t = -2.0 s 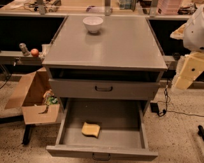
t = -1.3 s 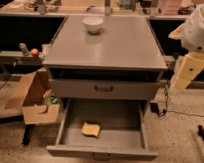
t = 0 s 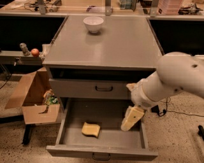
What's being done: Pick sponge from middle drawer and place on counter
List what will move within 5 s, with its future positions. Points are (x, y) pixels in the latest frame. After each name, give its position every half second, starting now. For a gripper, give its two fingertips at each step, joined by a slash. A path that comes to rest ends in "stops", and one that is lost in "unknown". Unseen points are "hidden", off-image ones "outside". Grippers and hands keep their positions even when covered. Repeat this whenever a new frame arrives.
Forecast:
robot gripper: (127, 86)/(124, 129) (127, 84)/(123, 128) (125, 94)/(123, 135) (123, 110)/(121, 148) (121, 113)/(120, 150) (113, 112)/(111, 145) (104, 109)/(98, 139) (98, 108)/(91, 138) (97, 108)/(89, 137) (97, 109)/(89, 138) (97, 111)/(90, 139)

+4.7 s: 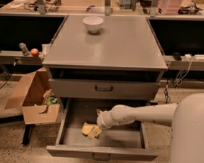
yellow sponge: (91, 130) (91, 130) (91, 129) (90, 127) (91, 125) (94, 123) (95, 122) (93, 120) (91, 118) (90, 119) (90, 116)
robot gripper: (97, 110)/(90, 138) (97, 112)/(91, 139) (96, 114)/(91, 138) (95, 116)/(90, 135) (93, 119)/(90, 131) (97, 118)/(94, 130) (97, 116)/(94, 128) (95, 114)/(93, 127) (92, 111)/(91, 125) (90, 111)/(91, 128) (91, 108)/(91, 125)

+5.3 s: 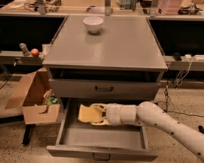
yellow sponge: (91, 114) (91, 105) (91, 95) (90, 79) (86, 47) (84, 40) (81, 32) (80, 33) (81, 34) (80, 34) (80, 40)
robot gripper: (91, 106)/(91, 124) (91, 96)/(92, 115) (92, 85)/(93, 106) (91, 68)/(92, 90) (87, 37)/(87, 60) (86, 31)/(84, 51) (84, 25)/(80, 43) (84, 27)/(79, 43) (85, 28)/(80, 43) (84, 29)/(79, 44) (88, 25)/(79, 49)

